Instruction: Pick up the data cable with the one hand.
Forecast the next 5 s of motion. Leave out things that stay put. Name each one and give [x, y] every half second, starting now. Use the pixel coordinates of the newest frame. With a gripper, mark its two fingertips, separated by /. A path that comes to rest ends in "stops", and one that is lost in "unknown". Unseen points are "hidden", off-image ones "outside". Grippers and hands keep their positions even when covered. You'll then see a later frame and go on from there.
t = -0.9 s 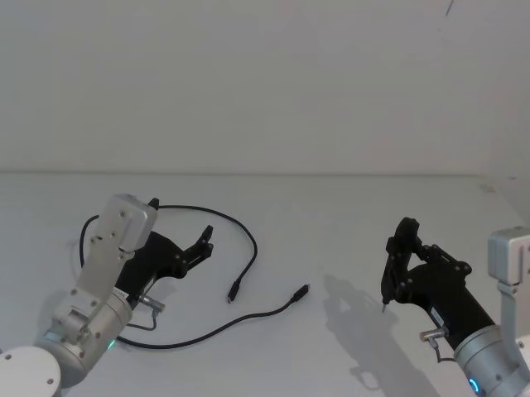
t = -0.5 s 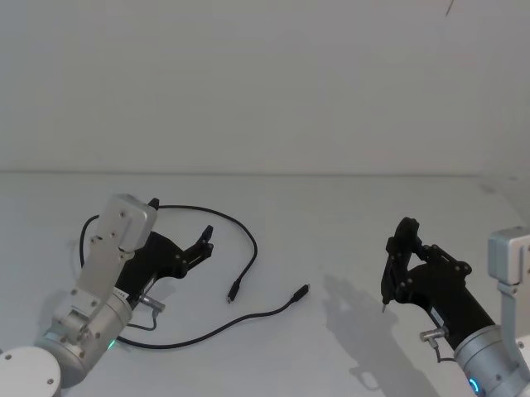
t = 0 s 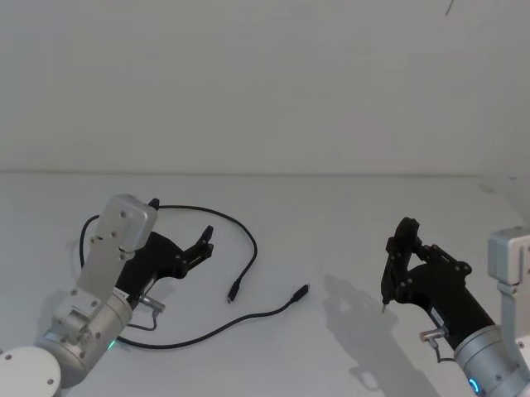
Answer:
robot's left gripper: [159, 202]/[211, 231] [159, 202]/[211, 230] [178, 204]/[227, 237] [206, 229]/[250, 270] [215, 269]/[252, 311] [219, 285]/[254, 325] [225, 293]/[258, 332] [227, 296]/[258, 336] [232, 301]/[256, 331] [238, 310]/[247, 321] [240, 315]/[242, 317]

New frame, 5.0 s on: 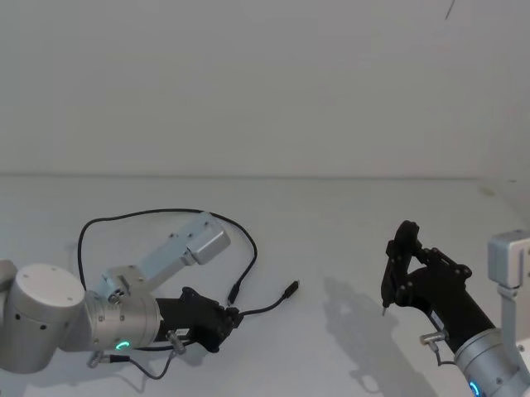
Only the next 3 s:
black data cable: [181, 280] [188, 273] [198, 267] [207, 264] stops
black screwdriver: [397, 265] [396, 233] [393, 206] [390, 186] [390, 174] [387, 171] [385, 172]
robot's left gripper: [240, 315]/[242, 317] [252, 300]/[253, 302] [264, 273]/[265, 276] [267, 265]/[269, 268] stops
robot's right gripper: [393, 241]/[409, 237] [394, 210]/[411, 205] [387, 184]/[404, 179] [388, 160]/[404, 155] [387, 146]/[404, 141] [383, 147]/[399, 142] [381, 147]/[397, 142]

